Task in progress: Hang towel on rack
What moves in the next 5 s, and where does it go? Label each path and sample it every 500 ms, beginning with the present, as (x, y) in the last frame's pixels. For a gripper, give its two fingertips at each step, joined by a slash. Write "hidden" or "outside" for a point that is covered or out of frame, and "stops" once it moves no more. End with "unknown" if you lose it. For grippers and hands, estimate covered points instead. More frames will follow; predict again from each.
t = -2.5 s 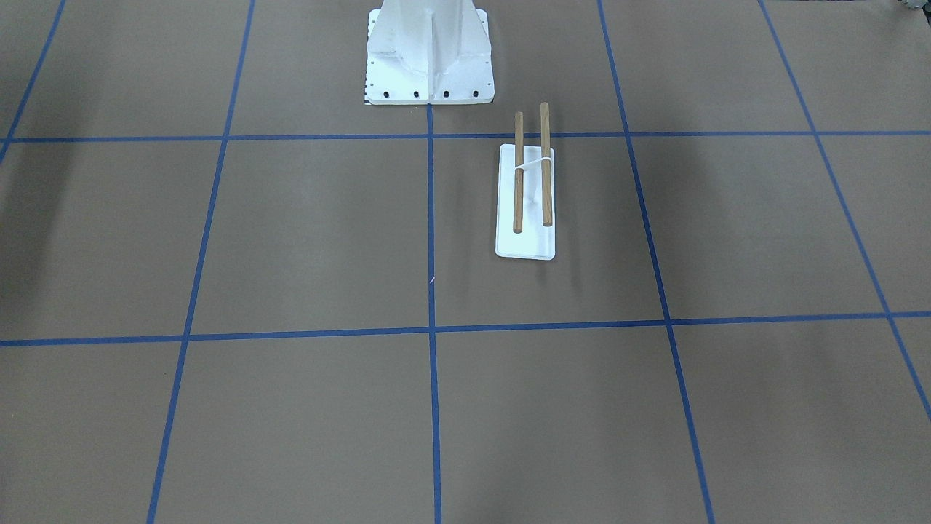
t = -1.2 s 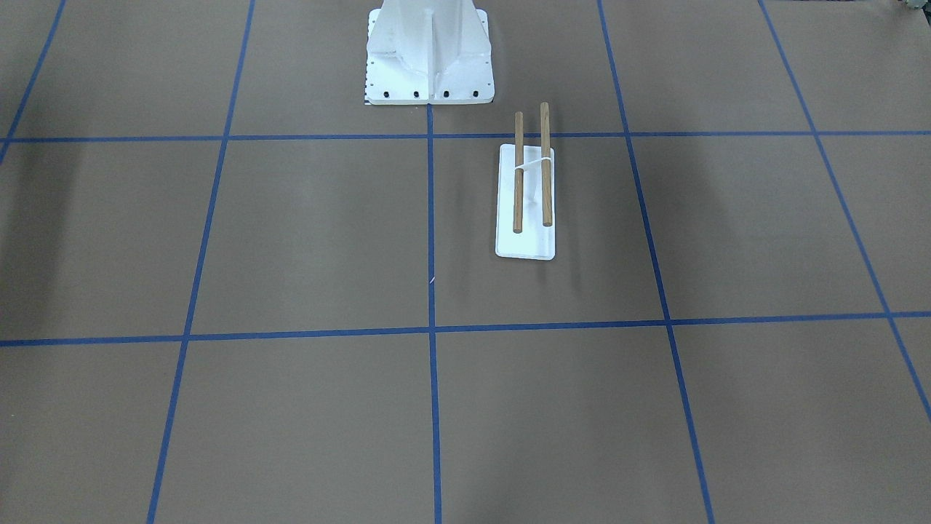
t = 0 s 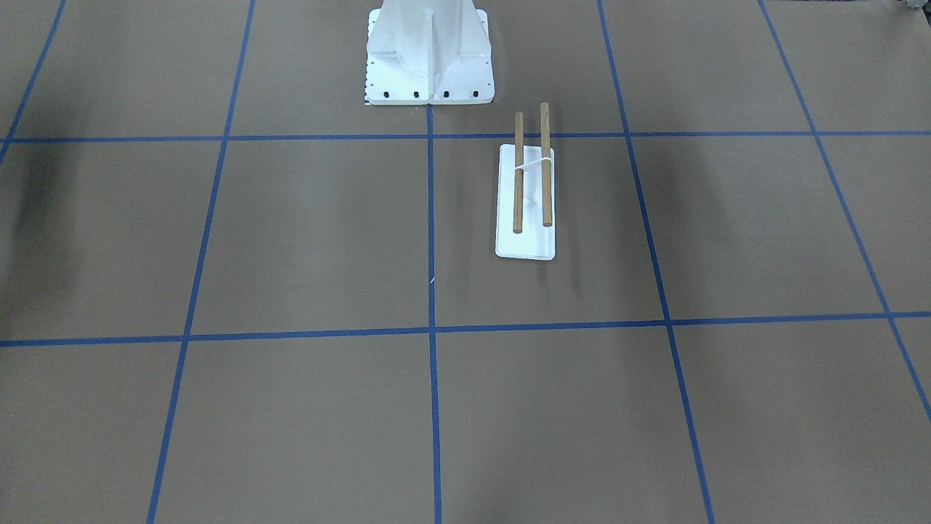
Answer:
grey and blue towel: hidden hidden hidden hidden hidden hidden hidden (38, 301) (161, 294) (314, 285) (373, 266)
robot's left gripper: outside outside outside outside outside outside outside outside/(905, 263) (771, 281)/(724, 277) (604, 250)/(557, 243) (525, 230)/(479, 216)
robot's right gripper: outside outside outside outside outside outside outside outside (135, 283)/(134, 284) (288, 248)/(287, 249) (391, 203)/(390, 204)

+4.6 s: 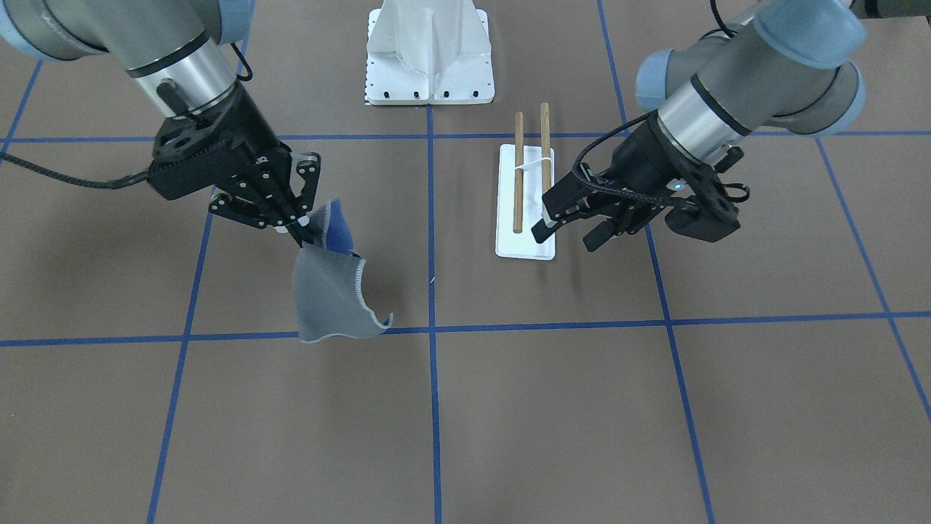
grey and blue towel: (335, 284) (379, 263) (423, 243) (442, 235) (436, 240) (431, 245) (429, 245) (430, 243) (430, 242) (434, 243) (444, 242)
robot's left gripper: (589, 247)/(542, 238) (518, 228)/(472, 214) (489, 226)/(453, 215) (482, 222)/(451, 211) (483, 220)/(451, 210) (478, 219)/(451, 209) (469, 213)/(446, 203) (463, 209)/(443, 201) (462, 209)/(446, 202) (455, 207)/(455, 206) (454, 202)/(453, 201)
robot's right gripper: (306, 243)/(304, 244) (402, 198)/(401, 198) (435, 178)/(434, 179) (433, 180)/(431, 181) (420, 191)/(418, 192) (415, 196)/(414, 197) (416, 203)/(415, 204) (419, 202)/(418, 203) (422, 196)/(421, 196) (422, 195)/(421, 196) (419, 198)/(409, 202)

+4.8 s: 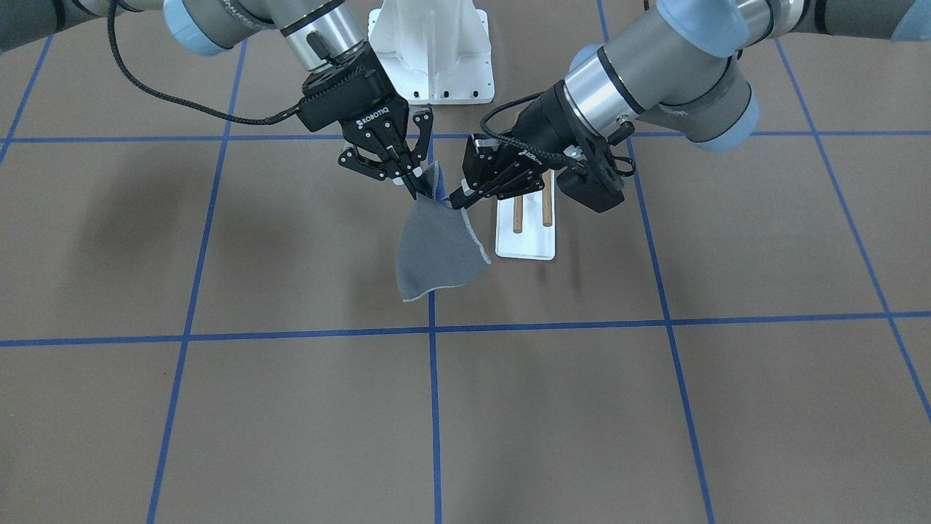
grey and blue towel: (438, 245) (458, 236) (478, 227) (498, 219) (513, 210) (528, 205) (529, 206) (525, 210) stops
robot's left gripper: (454, 205)/(454, 205) (458, 189)/(458, 189) (468, 157)/(468, 157) (510, 136)/(510, 136) (553, 127)/(553, 127) (610, 145)/(609, 145) (624, 170)/(624, 170) (638, 193)/(633, 191) (712, 236)/(672, 218) (844, 270)/(790, 253) outside
robot's right gripper: (422, 195)/(420, 196) (383, 213)/(337, 230) (266, 263)/(197, 278) (140, 295)/(60, 313) (34, 314)/outside outside outside outside outside outside outside

